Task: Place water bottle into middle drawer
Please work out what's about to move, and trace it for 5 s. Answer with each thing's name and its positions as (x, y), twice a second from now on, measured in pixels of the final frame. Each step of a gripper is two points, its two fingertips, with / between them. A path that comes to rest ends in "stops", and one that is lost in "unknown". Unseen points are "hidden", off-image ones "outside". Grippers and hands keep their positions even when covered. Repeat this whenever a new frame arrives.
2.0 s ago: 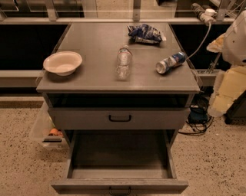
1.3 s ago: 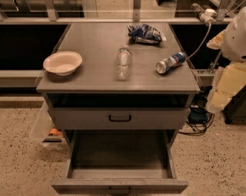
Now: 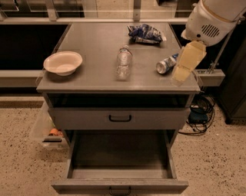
robot gripper: (176, 84)/(182, 36) (152, 75)/(168, 36) (133, 67)/(156, 36) (121, 64)/(146, 37) (121, 65)/(146, 38) (115, 64)/(141, 38) (112, 63)/(137, 38) (111, 62)/(137, 40) (110, 62)/(136, 41) (111, 64)/(136, 45) (112, 66)/(136, 48)

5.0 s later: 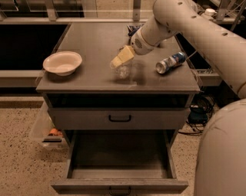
clear plastic water bottle: (124, 63) (123, 62) (124, 61) (122, 59) (121, 56) (124, 54) (127, 52) (138, 56) (144, 65) (145, 71) (146, 87)
robot gripper: (112, 66)/(136, 48) (113, 68)/(137, 50) (113, 67)/(136, 51) (117, 67)/(134, 54) (121, 67)/(131, 57) (125, 65)/(135, 56) (130, 64)/(138, 54) (144, 69)/(151, 59) (153, 80)/(160, 69) (156, 90)/(162, 79) (158, 107)/(163, 96)

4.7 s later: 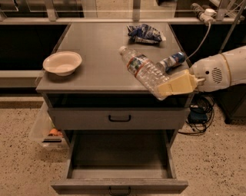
clear plastic water bottle: (145, 73) (147, 94) (149, 115) (151, 133) (156, 146) (160, 159) (148, 164) (129, 164) (121, 161) (118, 158) (121, 157)
robot gripper: (157, 93)/(162, 82) (158, 115)/(163, 104) (159, 136)/(164, 125) (161, 155)/(165, 144) (164, 167)/(168, 158) (167, 180)/(170, 172) (154, 180)/(157, 173) (134, 176)/(138, 170) (125, 173)/(128, 167) (120, 169)/(124, 163) (123, 169)/(127, 163)

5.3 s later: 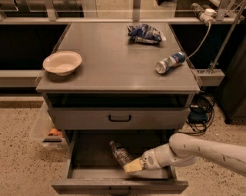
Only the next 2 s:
clear plastic water bottle: (123, 157) (125, 157) (127, 157) stops

